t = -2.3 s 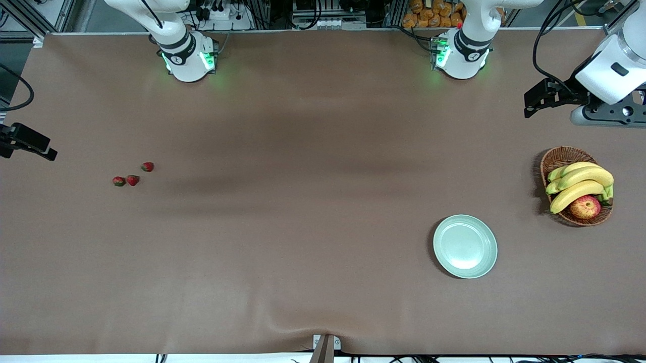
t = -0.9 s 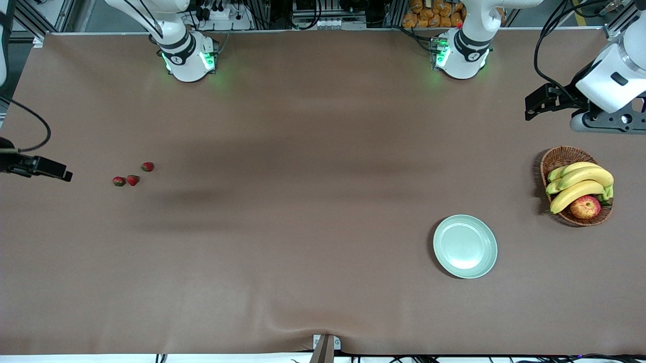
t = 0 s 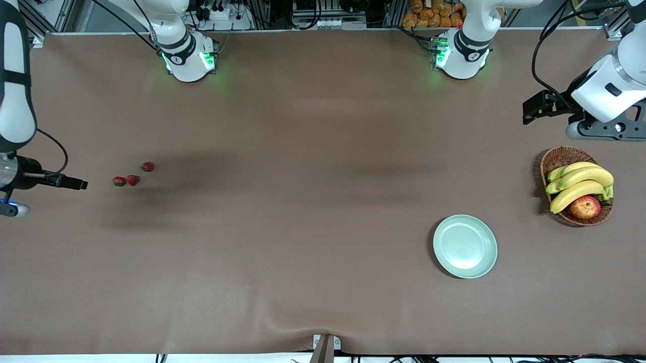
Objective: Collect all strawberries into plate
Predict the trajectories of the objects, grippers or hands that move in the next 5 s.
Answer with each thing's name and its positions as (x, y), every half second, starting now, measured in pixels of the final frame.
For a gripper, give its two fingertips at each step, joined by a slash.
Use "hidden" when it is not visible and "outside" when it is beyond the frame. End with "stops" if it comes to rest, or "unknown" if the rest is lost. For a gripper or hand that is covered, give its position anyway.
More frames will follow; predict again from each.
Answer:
red strawberry: (119, 181) (119, 181) (119, 181) (119, 181) (119, 181) (119, 181) (119, 181) (100, 181) (131, 187) (200, 196) (268, 205)
robot's right gripper: (56, 178)/(85, 185) (69, 181)/(96, 186) (78, 181)/(102, 186) (94, 180)/(111, 184) (101, 180)/(117, 184) (106, 180)/(120, 183) (111, 180)/(121, 182) (104, 181)/(113, 183) (85, 185)/(95, 187) (157, 195)/(167, 200) (256, 200)/(264, 207)

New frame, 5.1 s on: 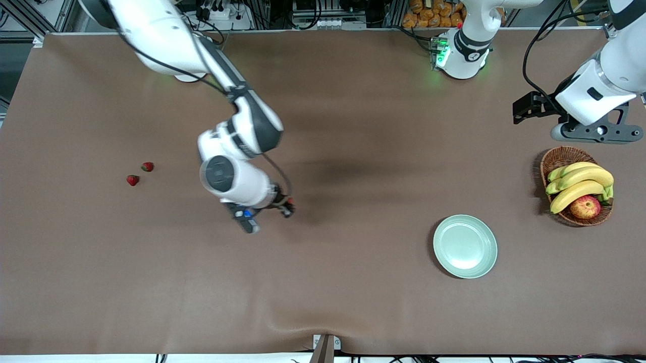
red strawberry: (288, 208) (307, 202) (327, 196) (344, 191) (346, 191) (346, 191) (346, 191) hidden hidden hidden hidden
robot's left gripper: (516, 121)/(557, 124) (515, 121)/(557, 124) (515, 121)/(556, 124) (508, 123)/(549, 125) (471, 133)/(510, 136) (416, 167)/(451, 169) (371, 185)/(401, 183) (339, 188)/(367, 183) (334, 194)/(361, 189) stops
robot's right gripper: (280, 198)/(287, 206) (325, 191)/(331, 199) (327, 185)/(338, 201) (311, 191)/(324, 214) (254, 203)/(271, 226) (185, 209)/(209, 226) (127, 200)/(154, 209) (113, 188)/(139, 195) (105, 183)/(129, 189) (112, 180)/(131, 185) (120, 180)/(134, 184)

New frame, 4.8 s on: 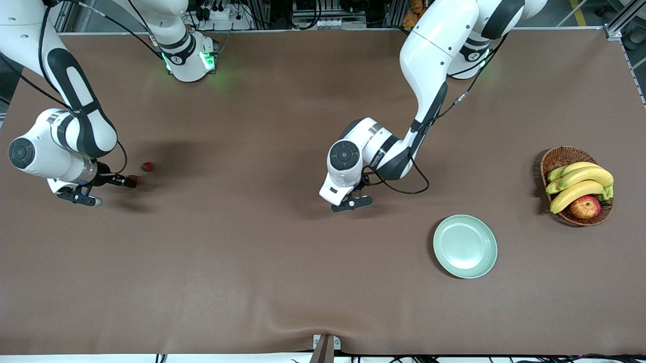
red strawberry: (132, 180) (132, 180) (130, 179) (122, 180) (133, 182) (182, 184) (250, 186) (306, 189) (327, 190) (329, 192) (331, 194)
robot's left gripper: (333, 193)/(358, 187) (335, 195)/(360, 188) (337, 194)/(358, 189) (341, 192)/(350, 189) (345, 198)/(354, 195) (382, 196)/(391, 191) (424, 206)/(434, 201) (447, 215)/(457, 211) (461, 224)/(470, 221) (466, 228)/(475, 226) (458, 232)/(483, 225)
robot's right gripper: (117, 180)/(133, 184) (123, 180)/(134, 183) (125, 180)/(132, 182) (105, 181)/(113, 183) (122, 185)/(130, 187) (176, 184)/(183, 189) (246, 186)/(252, 192) (308, 187)/(313, 193) (326, 186)/(331, 192) (316, 186)/(329, 204) (271, 190)/(287, 214)

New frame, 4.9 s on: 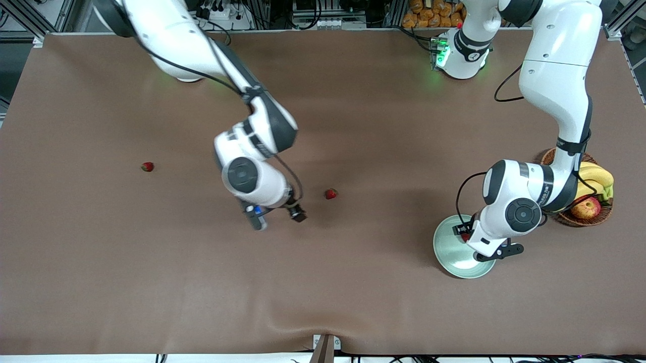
red strawberry: (147, 166) (147, 166) (147, 166) (147, 166) (147, 166) (147, 166) (147, 166) (147, 166) (144, 168) (142, 173) (159, 178)
robot's left gripper: (461, 231)/(481, 226) (440, 230)/(468, 223) (384, 212)/(411, 202) (344, 196)/(370, 187) (329, 198)/(355, 191) (322, 196)/(347, 190) (323, 195)/(344, 191) (327, 196)/(339, 193) (327, 196)/(336, 194) (343, 210)/(352, 207) (401, 227)/(410, 222)
robot's right gripper: (288, 188)/(303, 212) (221, 187)/(242, 209) (156, 186)/(181, 202) (124, 179)/(149, 189) (116, 177)/(139, 183) (131, 168)/(151, 173) (138, 165)/(154, 169) (144, 165)/(152, 167) (142, 168)/(150, 170) (128, 171)/(136, 173) (144, 175)/(153, 178)

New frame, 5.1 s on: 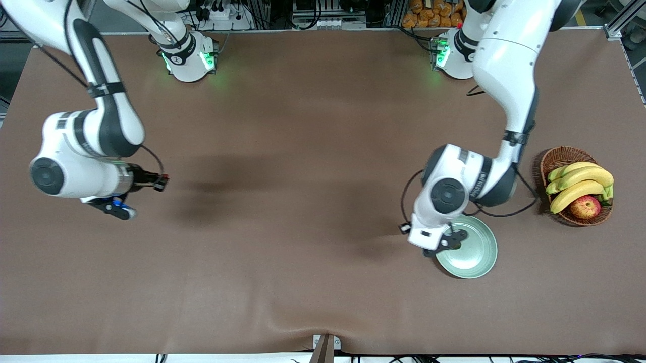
red strawberry: (164, 179) (224, 186) (285, 192) (316, 197) (321, 204) (325, 206) (326, 207) hidden hidden hidden hidden
robot's left gripper: (414, 229)/(423, 224) (447, 236)/(456, 232) (465, 242)/(474, 237) (473, 250)/(487, 242) (448, 243)/(475, 232) (405, 230)/(431, 218) (350, 213)/(375, 202) (319, 209)/(344, 200) (316, 212)/(340, 205) (314, 210)/(338, 204) (316, 210)/(335, 204)
robot's right gripper: (159, 176)/(168, 180) (228, 176)/(236, 182) (294, 186)/(300, 193) (312, 193)/(318, 200) (301, 190)/(317, 211) (253, 200)/(272, 223) (173, 201)/(200, 216) (78, 197)/(110, 204) (23, 173)/(58, 176) (17, 159)/(54, 162) (33, 160)/(73, 162)

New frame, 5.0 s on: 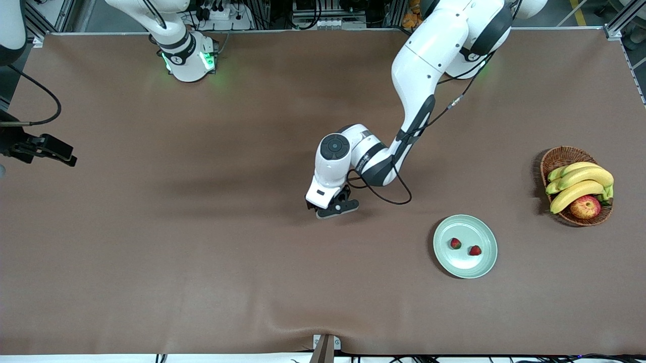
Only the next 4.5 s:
robot's left gripper: (316, 210)/(335, 204) (318, 210)/(333, 205) (320, 210)/(329, 207) (334, 220)/(342, 216) (394, 241)/(402, 236) (450, 245)/(459, 241) (460, 231)/(469, 227) (468, 230)/(478, 226) (460, 237)/(486, 227) (479, 214)/(514, 204)
robot's right gripper: (33, 160)/(73, 162) (28, 160)/(69, 163) (25, 156)/(65, 160) (24, 156)/(64, 159) stops

